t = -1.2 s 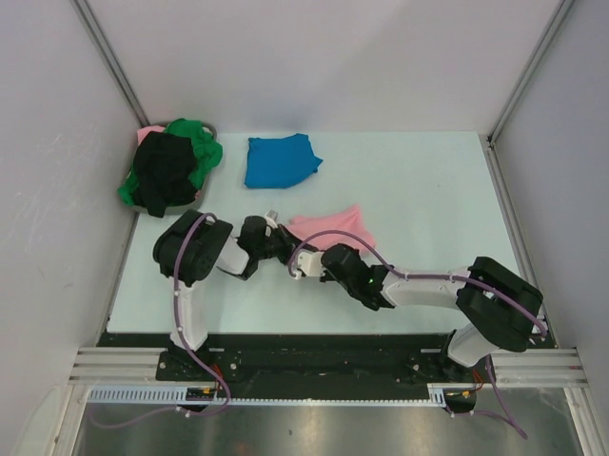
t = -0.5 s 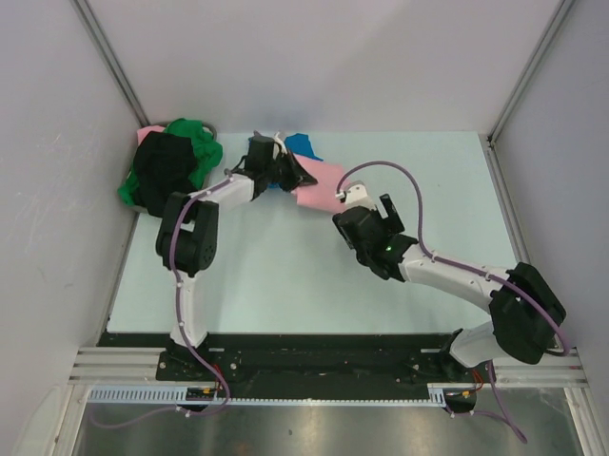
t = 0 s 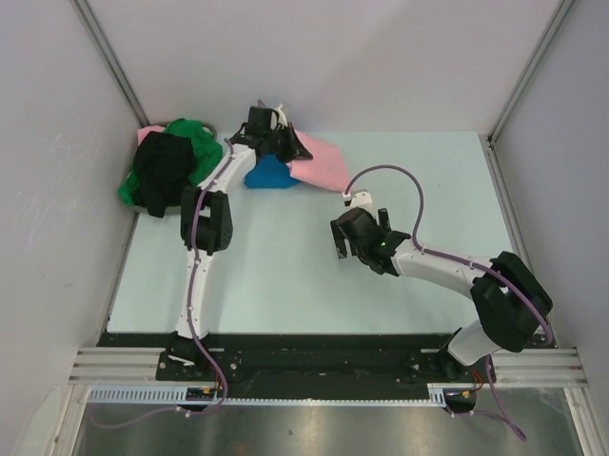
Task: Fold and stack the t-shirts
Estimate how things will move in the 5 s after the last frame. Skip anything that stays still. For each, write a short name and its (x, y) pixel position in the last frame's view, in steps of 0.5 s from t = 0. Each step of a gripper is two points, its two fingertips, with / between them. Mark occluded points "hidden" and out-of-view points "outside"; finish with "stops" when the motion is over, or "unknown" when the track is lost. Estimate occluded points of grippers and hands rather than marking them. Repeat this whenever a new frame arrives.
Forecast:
folded pink t-shirt: (317, 162) (304, 152) (279, 139) (282, 147) (286, 142) (292, 162) (287, 165) stops
robot's left gripper: (311, 158)/(311, 158) (308, 142)/(308, 142) (272, 133)/(272, 133) (276, 158)/(276, 158) (286, 113)/(286, 113) (284, 158)/(284, 158) (255, 173)/(259, 161) (241, 181)/(253, 165) (243, 196)/(263, 183) (234, 209)/(256, 199) (237, 216)/(259, 206)
robot's right gripper: (346, 243)/(377, 235) (340, 245)/(371, 238) (334, 247)/(365, 240) (332, 248)/(363, 241) (331, 250)/(362, 242) (330, 255)/(361, 246) (328, 256)/(358, 247) (314, 216)/(344, 212) (266, 141)/(292, 143) (255, 167)/(276, 174) (260, 152)/(272, 163)

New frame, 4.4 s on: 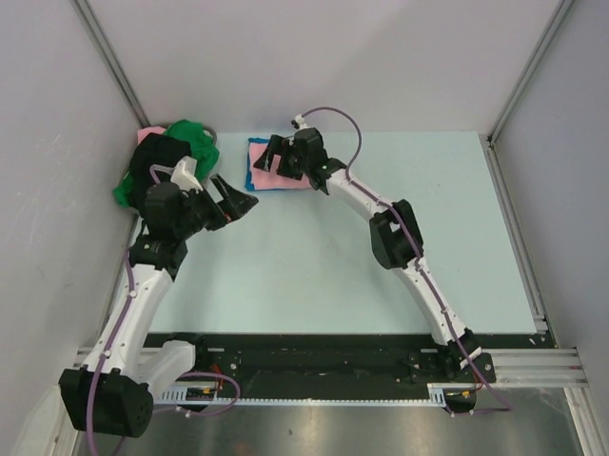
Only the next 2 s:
robot's left gripper: (234, 209)/(255, 199) (237, 216)/(259, 205) (234, 216)/(257, 206) (210, 198)/(238, 194) (188, 196)/(221, 193)
robot's right gripper: (256, 166)/(278, 172) (259, 154)/(272, 164) (268, 140)/(278, 152) (313, 90)/(330, 88) (411, 166)/(450, 174)

